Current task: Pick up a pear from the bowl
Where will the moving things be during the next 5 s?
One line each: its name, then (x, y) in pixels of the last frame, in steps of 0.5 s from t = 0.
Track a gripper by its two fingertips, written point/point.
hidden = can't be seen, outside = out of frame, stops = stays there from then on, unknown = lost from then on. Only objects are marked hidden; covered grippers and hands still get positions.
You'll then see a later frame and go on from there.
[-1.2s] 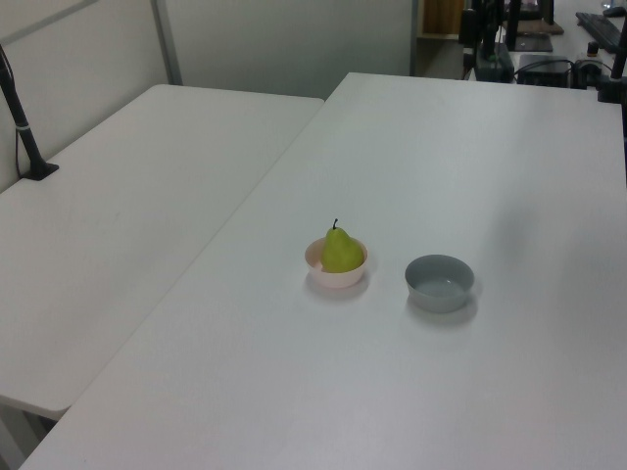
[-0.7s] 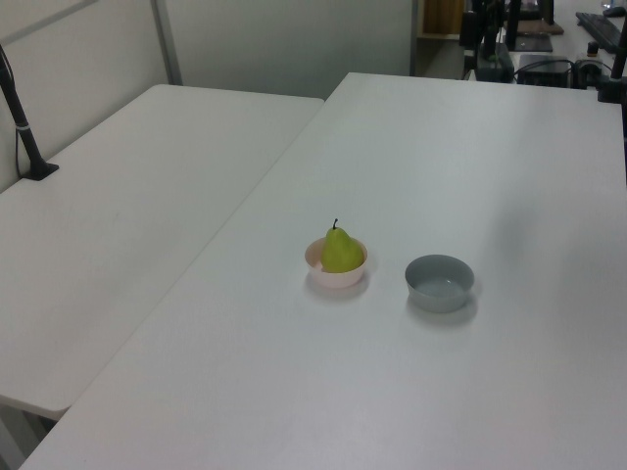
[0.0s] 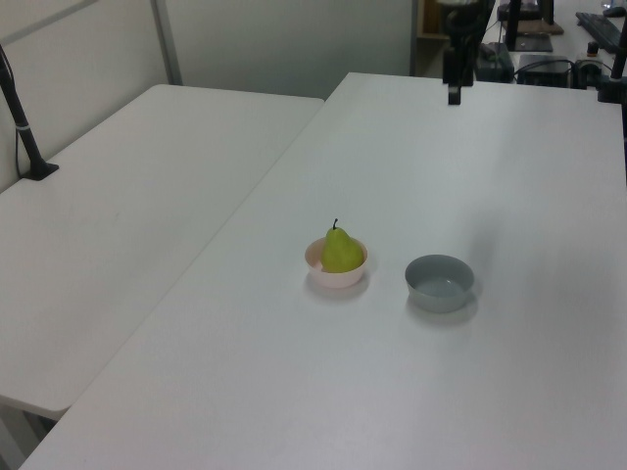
green pear: (341, 253) (341, 253) (341, 253) (341, 253) (341, 253) (342, 250) (340, 248) (333, 217) (354, 165) (397, 132) (421, 149)
gripper: (467, 88)/(455, 104) (408, 129)/(394, 148) (357, 179)/(333, 196) (346, 217)/(323, 239) (349, 233)/(330, 258) (350, 239)/(334, 265) (348, 244)/(337, 265) (339, 223)/(327, 243) (356, 162)/(342, 177) (411, 112)/(401, 125) (431, 145)/(424, 161)

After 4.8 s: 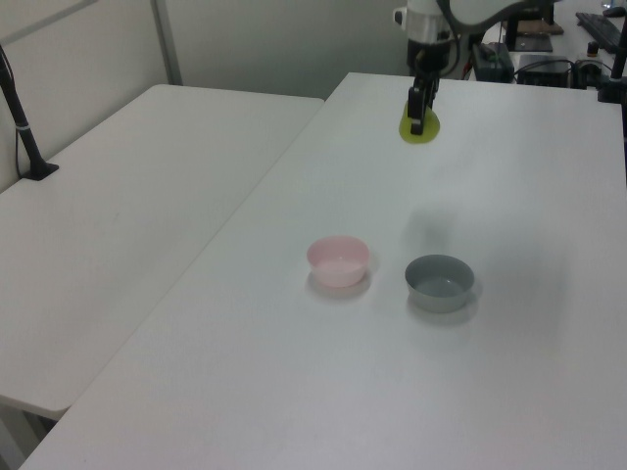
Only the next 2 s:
green pear: (418, 123) (422, 171) (420, 188) (424, 196) (424, 195)
gripper: (425, 119)/(417, 133) (425, 166)/(419, 183) (424, 180)/(418, 197) (426, 177)/(418, 199) (424, 166)/(415, 189)

